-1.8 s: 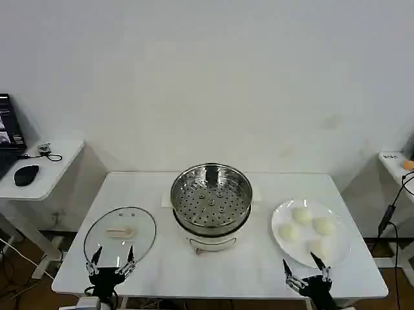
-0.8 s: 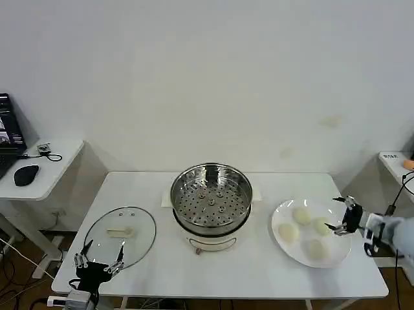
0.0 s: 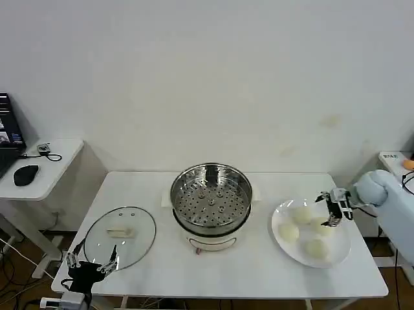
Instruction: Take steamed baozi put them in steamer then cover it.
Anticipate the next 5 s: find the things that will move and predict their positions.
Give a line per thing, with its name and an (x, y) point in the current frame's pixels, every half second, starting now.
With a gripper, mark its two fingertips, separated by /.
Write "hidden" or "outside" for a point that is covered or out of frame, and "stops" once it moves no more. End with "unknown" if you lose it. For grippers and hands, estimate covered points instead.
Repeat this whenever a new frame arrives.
white baozi: (302, 215) (302, 215) (300, 214) (300, 196) (300, 177) (249, 170) (216, 169) (211, 178) (208, 183) stops
robot's left gripper: (90, 236)/(117, 242) (89, 237)/(116, 243) (89, 238)/(116, 244) (90, 237)/(117, 243) (91, 235)/(117, 242) (86, 237)/(113, 244) (83, 240)/(110, 246) (80, 240)/(107, 246) (77, 238)/(105, 243) (79, 238)/(107, 243) (86, 231)/(113, 237)
robot's right gripper: (313, 225)/(308, 206) (304, 226)/(299, 209) (302, 224)/(297, 209) (306, 215)/(302, 201) (289, 177)/(283, 162) (232, 171)/(223, 156) (212, 186)/(199, 174) (213, 190)/(200, 181) (215, 192)/(198, 183) (219, 181)/(202, 169) (271, 183)/(259, 165)

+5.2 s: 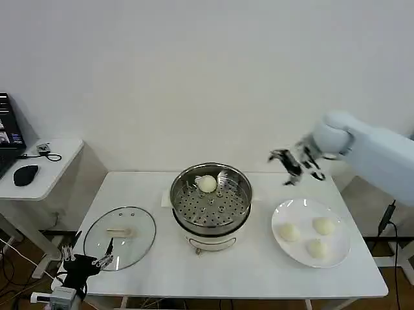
white baozi: (289, 232) (289, 232) (289, 232) (289, 231) (289, 229) (296, 214) (279, 177) (219, 172) (203, 184) (187, 196) (188, 197)
robot's left gripper: (87, 228)/(114, 235) (87, 225)/(114, 231) (82, 226)/(109, 232) (79, 227)/(107, 233) (79, 228)/(106, 234) (81, 225)/(109, 231) (81, 221)/(108, 228) (74, 220)/(101, 226) stops
robot's right gripper: (295, 198)/(284, 179) (312, 237)/(304, 216) (301, 244)/(293, 224) (289, 244)/(282, 225) (289, 240)/(284, 227) (295, 216)/(292, 202) (265, 182)/(262, 168) (208, 188)/(205, 173) (187, 202)/(185, 189) (185, 209)/(182, 190) (196, 199)/(192, 179)

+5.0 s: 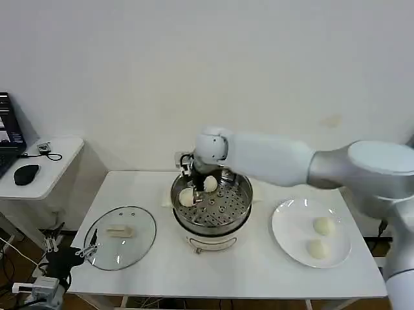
white baozi: (316, 248) (316, 248) (316, 248) (316, 248) (317, 248) (317, 247) (317, 243) (309, 212) (270, 178) (221, 183) (203, 205)
robot's left gripper: (70, 220)/(98, 226) (81, 220)/(108, 227) (89, 223)/(116, 230) (87, 227)/(114, 234) (81, 228)/(108, 234) (81, 228)/(108, 235) (81, 227)/(108, 234) (85, 225)/(111, 231) (78, 223)/(105, 230) (70, 226)/(98, 232) (65, 227)/(94, 232)
robot's right gripper: (196, 199)/(192, 179) (254, 192)/(248, 171) (310, 223)/(302, 202) (327, 253)/(317, 232) (323, 258)/(314, 237) (318, 260)/(311, 243) (318, 254)/(313, 239) (310, 216)/(305, 201) (262, 180)/(255, 165) (214, 198)/(203, 185) (208, 219)/(195, 209)

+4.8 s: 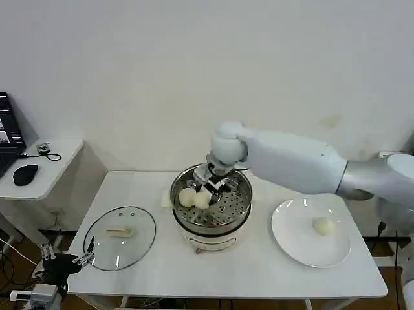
white baozi: (202, 199) (204, 215) stops
white baozi: (323, 225) (323, 225) (323, 225) (323, 225) (323, 225) (323, 225) (323, 225) (323, 225) (321, 224) (319, 209) (305, 186)
robot's left gripper: (67, 227)/(95, 233) (65, 227)/(93, 233) (65, 226)/(94, 232) (70, 223)/(98, 229) (77, 221)/(104, 228) stops
robot's right gripper: (207, 212)/(194, 201) (211, 226)/(198, 216) (217, 227)/(198, 214) (219, 198)/(204, 182) (270, 192)/(260, 172) (323, 218)/(316, 197) (339, 235)/(333, 215) (327, 236)/(322, 217) (320, 235)/(317, 221) (323, 226)/(320, 213) (301, 194)/(298, 180)

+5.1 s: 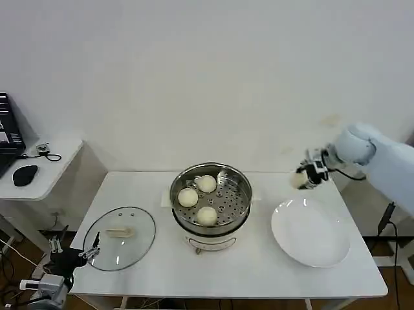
white baozi: (299, 180) (249, 167) (226, 187) (227, 192) (228, 197) stops
robot's left gripper: (74, 223)/(100, 229) (70, 223)/(97, 228) (67, 220)/(95, 226) (67, 221)/(94, 226) (66, 221)/(94, 226) (69, 221)/(96, 226) (75, 220)/(102, 226) (79, 218)/(105, 224) (85, 211)/(107, 222) (99, 214)/(111, 228) (113, 219)/(118, 234)
robot's right gripper: (292, 188)/(289, 173) (243, 180)/(240, 164) (225, 200)/(223, 185) (225, 207)/(224, 193) (224, 206)/(223, 186) (225, 193)/(225, 173) (230, 174)/(238, 152) (251, 155)/(272, 140) (302, 189)/(327, 183) (325, 214)/(352, 212) (334, 226)/(362, 225)

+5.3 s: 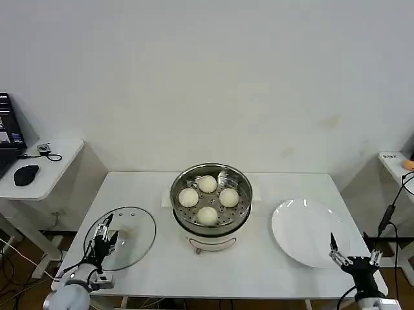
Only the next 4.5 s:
glass lid with cream handle: (120, 238) (120, 238) (118, 237) (111, 217) (105, 198) (133, 190) (171, 184) (196, 186) (203, 190) (210, 193)
robot's left gripper: (117, 217)/(121, 232) (121, 219)/(121, 219) (121, 219)/(121, 219) (112, 208)/(112, 208) (107, 179)/(107, 179) (133, 169)/(133, 169) (173, 162)/(173, 162) (200, 166)/(200, 166) (214, 172)/(214, 172) (217, 174)/(217, 174)
robot's right gripper: (335, 230)/(362, 230) (334, 234)/(361, 234) (332, 235)/(359, 235) (327, 237)/(354, 237) (321, 241)/(347, 239) (310, 241)/(336, 238) (299, 240)/(324, 237) (293, 242)/(317, 239) (291, 243)/(315, 240) (289, 245)/(312, 241)

